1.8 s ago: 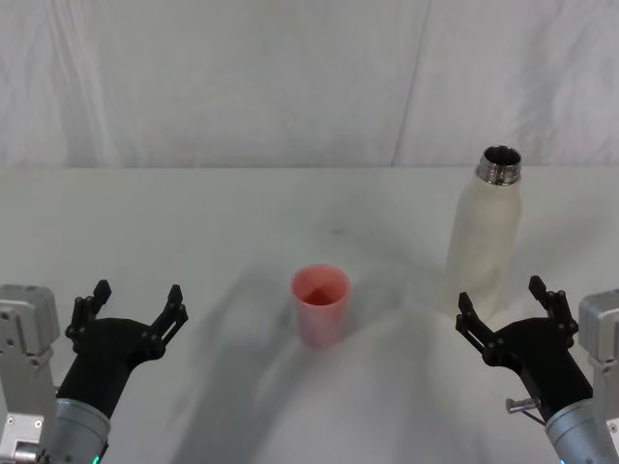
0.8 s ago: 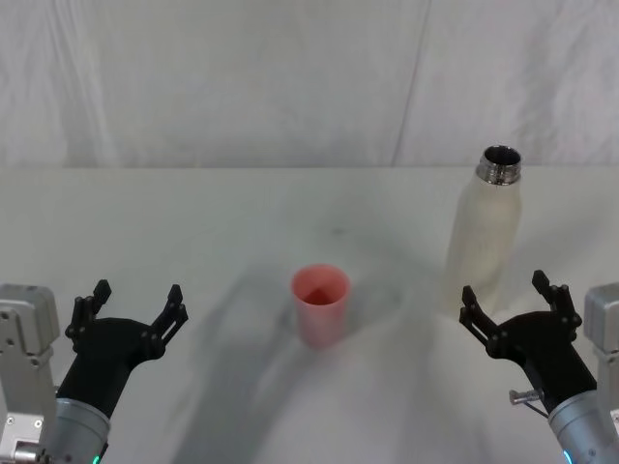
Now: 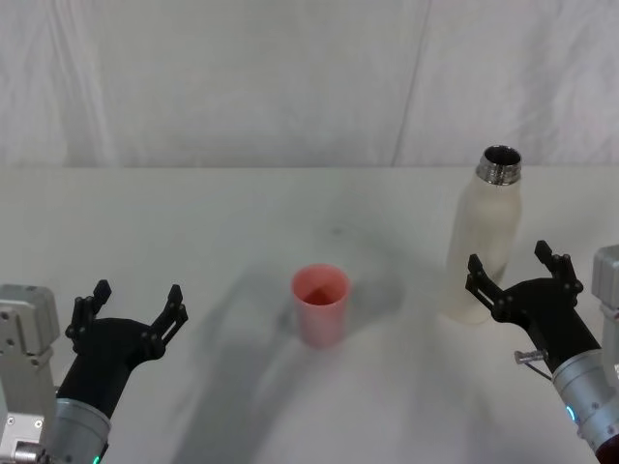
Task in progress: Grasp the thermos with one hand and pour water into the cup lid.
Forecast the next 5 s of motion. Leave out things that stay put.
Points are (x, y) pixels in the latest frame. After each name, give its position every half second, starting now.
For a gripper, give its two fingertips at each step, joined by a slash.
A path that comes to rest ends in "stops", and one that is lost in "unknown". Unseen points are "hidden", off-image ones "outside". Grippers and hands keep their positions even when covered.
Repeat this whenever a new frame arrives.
white thermos bottle: (485, 239) (485, 239) (485, 239) (485, 239) (485, 239) (484, 238) (485, 237) (493, 226) (502, 213) (499, 210) (493, 199)
robot's right gripper: (473, 257)/(536, 247) (467, 248)/(528, 238) (461, 237)/(521, 228) (454, 232)/(512, 222) (449, 227)/(507, 217) (447, 227)/(505, 216) (449, 226)/(503, 216) (458, 217)/(514, 206) (469, 202)/(526, 188) (460, 207)/(519, 187) (461, 197)/(520, 171)

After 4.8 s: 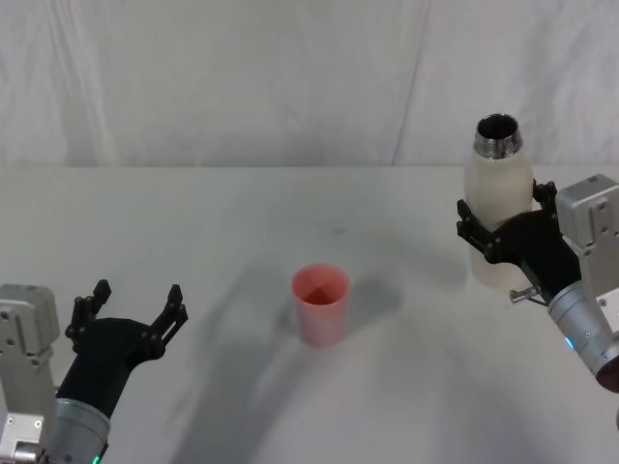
white thermos bottle: (498, 205) (486, 190) (457, 201) (430, 211) (416, 221) (419, 229) (421, 236) (422, 238) (423, 238) (422, 235) (421, 232)
robot's right gripper: (461, 202)/(520, 179) (446, 195)/(503, 160) (416, 209)/(464, 164) (397, 232)/(431, 180) (386, 242)/(413, 188) (387, 249)/(407, 197) (392, 259)/(407, 207) (393, 260)/(408, 208) (394, 260)/(408, 208) (394, 257)/(407, 206) (393, 255)/(402, 203)

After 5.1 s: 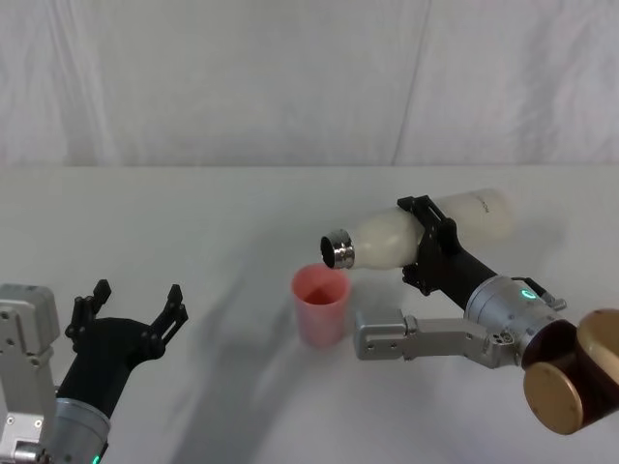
white thermos bottle: (421, 231) (420, 230) (419, 229) (420, 227) (421, 226) (416, 232) (412, 232) (416, 226) (422, 222) (439, 223) (458, 223)
robot's right gripper: (393, 255)/(401, 204) (391, 256)/(398, 204) (392, 254)/(398, 202) (394, 252)/(399, 200) (395, 251)/(400, 199) (390, 255)/(396, 203) (383, 258)/(393, 205) (386, 247)/(407, 193) (390, 240)/(421, 188) (407, 242)/(445, 192) (425, 235)/(471, 190)

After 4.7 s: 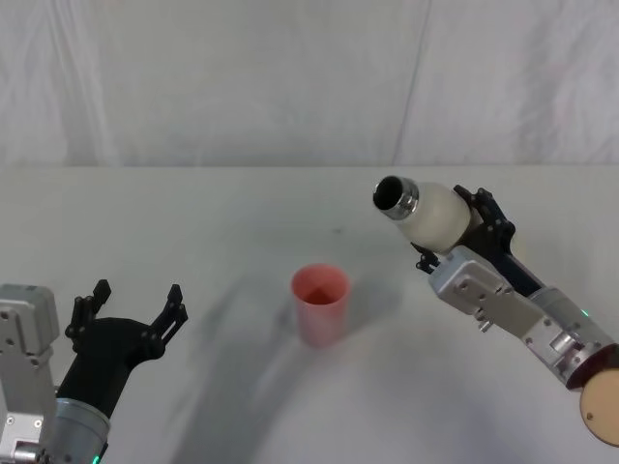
white thermos bottle: (447, 224) (465, 223) (482, 223) (495, 227) (503, 228) (508, 225) (508, 225) (511, 227) (517, 230) (520, 234) (521, 238)
robot's right gripper: (414, 239)/(456, 191) (431, 233)/(479, 190) (447, 229)/(502, 193) (461, 231)/(518, 201) (467, 226)/(527, 203) (471, 222)/(531, 203) (471, 222)/(531, 204) (476, 220)/(535, 204) (481, 222)/(540, 209) (485, 226)/(544, 215) (487, 228)/(544, 218)

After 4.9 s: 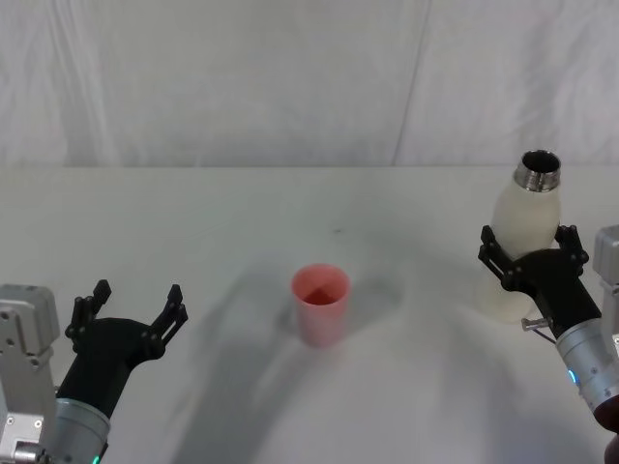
robot's right gripper: (487, 228)/(544, 217) (486, 225)/(544, 215) (488, 224)/(545, 214) (489, 224)/(546, 215) (488, 225)/(545, 216) (487, 225)/(547, 216) (487, 225)/(547, 216) (491, 227)/(552, 218) (496, 234)/(559, 225) (504, 247)/(568, 238) (509, 269)/(576, 260)

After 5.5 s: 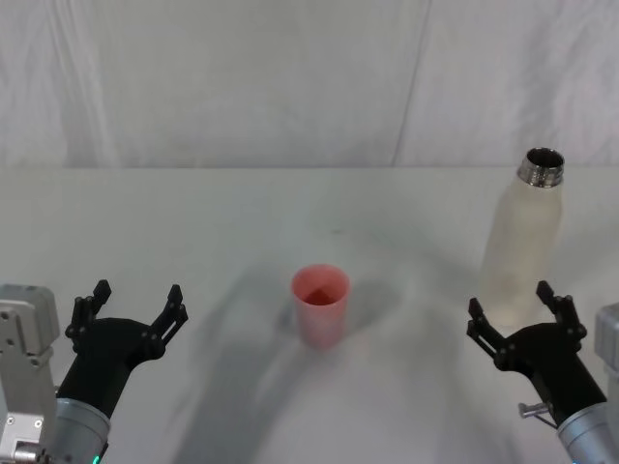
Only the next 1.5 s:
robot's right gripper: (473, 301)/(537, 287) (449, 317)/(510, 300) stops

